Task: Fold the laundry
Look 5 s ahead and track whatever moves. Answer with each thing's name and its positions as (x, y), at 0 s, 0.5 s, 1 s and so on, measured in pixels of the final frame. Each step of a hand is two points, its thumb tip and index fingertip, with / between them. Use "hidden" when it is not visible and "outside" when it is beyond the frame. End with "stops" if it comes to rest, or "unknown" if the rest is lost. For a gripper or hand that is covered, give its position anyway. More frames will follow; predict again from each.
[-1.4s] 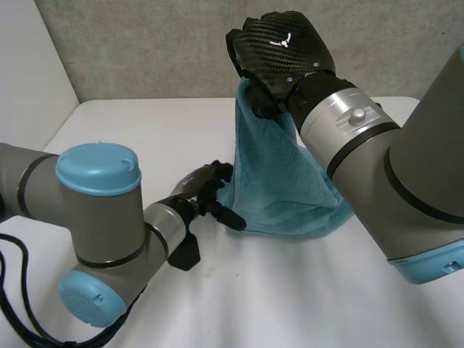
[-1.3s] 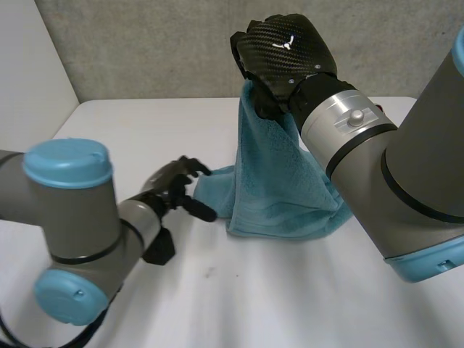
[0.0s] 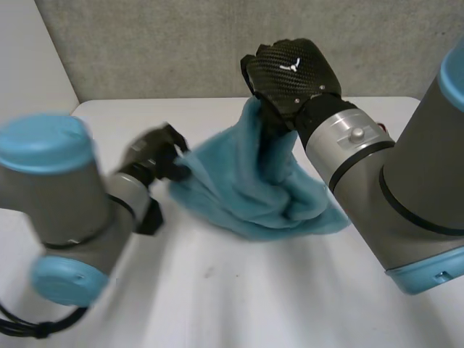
teal towel: (258, 182) (228, 177) (197, 172) (196, 174) (214, 181) (213, 205) (210, 207) (210, 207) (231, 210) (231, 103) (227, 101)
left robot hand: (188, 174)/(186, 151) (157, 145)/(159, 122) (127, 115)/(131, 94) (108, 113)/(112, 94) (97, 128)/(99, 112) (111, 153)/(114, 141) (101, 154)/(104, 143) (102, 155)/(105, 144) (87, 171)/(94, 157) outside (95, 161)/(98, 144)
right robot hand: (267, 131)/(254, 96) (255, 165)/(254, 134) (243, 199)/(254, 172) (277, 184)/(282, 159) (340, 136)/(328, 113) (326, 185)/(314, 128) (359, 250)/(347, 205) (336, 244)/(335, 211) (383, 219)/(365, 194) outside (355, 167)/(342, 139)

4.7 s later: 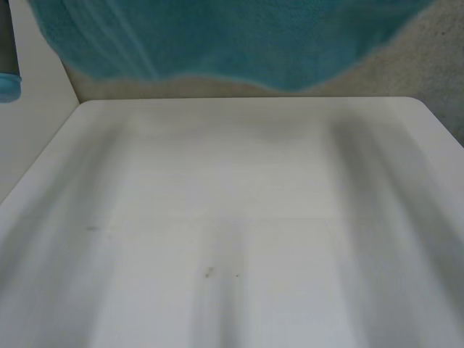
teal towel: (225, 30) (228, 149) (236, 162) (239, 165) (238, 164) (235, 195) (221, 84) (218, 86) (233, 182) (244, 202) (246, 193)
left robot hand: outside (95, 161)/(98, 144) (94, 178)/(97, 159) (101, 199)/(106, 174) (80, 193)/(85, 174) (51, 195)/(61, 171) outside outside (72, 199)/(80, 175) (82, 180)/(95, 153) (110, 157)/(123, 129)
right robot hand: outside (355, 167)/(342, 139) (367, 198)/(358, 181) (385, 200)/(381, 188) (398, 195)/(391, 182) (431, 203)/(411, 183) outside outside (407, 201)/(386, 178) (412, 193)/(390, 168) (376, 162)/(364, 138)

